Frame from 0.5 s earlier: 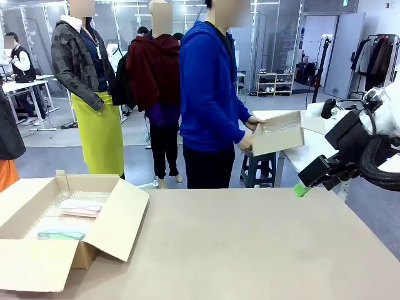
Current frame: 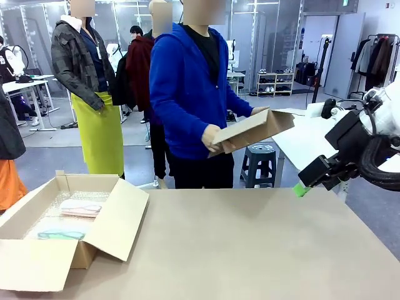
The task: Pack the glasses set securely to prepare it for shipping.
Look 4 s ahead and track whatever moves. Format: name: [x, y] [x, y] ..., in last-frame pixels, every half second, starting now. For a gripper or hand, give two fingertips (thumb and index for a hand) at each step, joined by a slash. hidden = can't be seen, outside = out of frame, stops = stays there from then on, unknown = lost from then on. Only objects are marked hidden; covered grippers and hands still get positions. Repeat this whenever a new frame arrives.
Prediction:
cardboard box lined with bubble wrap: [255, 130] [242, 148] [228, 167] [206, 199] [193, 219] [191, 227] stops
hand on the left: [224, 134]/[219, 148] [206, 136]/[201, 146] [188, 138]/[183, 144] [171, 152]/[164, 155] [163, 165]/[156, 168] [160, 173]/[154, 177] [177, 174]/[172, 179] [206, 172]/[202, 177] [223, 171]/[220, 176]
hand on the right: [268, 108]/[266, 114] [265, 129]/[266, 134] [262, 150]/[267, 153] [240, 167]/[247, 168] [229, 174]/[234, 176] [234, 176]/[236, 182] [241, 175]/[243, 181] [251, 172]/[254, 177] [257, 171]/[260, 174]
robot's left gripper: outside outside outside [25, 202]/[25, 188] [38, 211]/[38, 196] stops

